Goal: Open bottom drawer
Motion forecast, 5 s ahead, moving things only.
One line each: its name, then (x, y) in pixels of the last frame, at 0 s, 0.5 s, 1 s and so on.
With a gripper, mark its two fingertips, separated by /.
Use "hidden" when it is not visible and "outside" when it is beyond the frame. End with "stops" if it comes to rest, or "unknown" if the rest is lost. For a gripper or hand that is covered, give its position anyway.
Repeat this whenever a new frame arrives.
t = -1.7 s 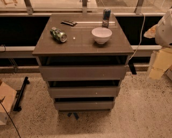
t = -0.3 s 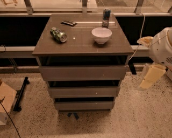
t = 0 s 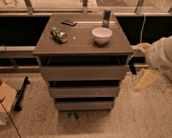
robot gripper with yellow fingers: (135, 47)/(134, 90) (133, 46)/(132, 90) (130, 51)/(127, 93) (125, 58)/(119, 98) (122, 64)/(113, 102) (118, 67)/(109, 103) (114, 71)/(104, 107) (110, 78)/(99, 111) (109, 84)/(96, 114) (108, 88)/(95, 115) (107, 89)/(95, 115)

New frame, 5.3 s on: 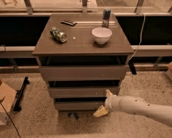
robot gripper with yellow fingers: (107, 90)/(94, 116) (106, 94)/(94, 117) (106, 98)/(93, 119) (106, 102)/(93, 120) (106, 103)/(92, 120) (107, 103)/(92, 119) (107, 102)/(92, 116) (106, 100)/(93, 113) (105, 99)/(92, 111) (104, 98)/(92, 109) (102, 98)/(91, 110)

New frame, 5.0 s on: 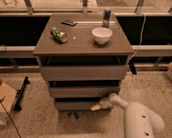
grey bottom drawer: (84, 104) (84, 107) (84, 109) (84, 109) (84, 108) (84, 109) (84, 109) (84, 111) (84, 113) (85, 113) (85, 116)
robot gripper with yellow fingers: (102, 98)/(91, 110) (100, 102)/(93, 110) (98, 106)/(94, 114) (98, 105)/(93, 114) (99, 104)/(91, 118) (99, 106)/(92, 119) (99, 108)/(94, 117) (99, 111)/(95, 120) (99, 115)/(95, 125) (99, 116)/(92, 129) (99, 121)/(91, 134)

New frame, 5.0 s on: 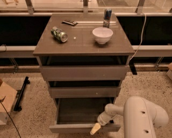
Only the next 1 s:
grey bottom drawer: (85, 116) (85, 118) (84, 120)
robot gripper with yellow fingers: (99, 121)/(91, 134) (100, 123)/(90, 136) (100, 127)/(90, 137)

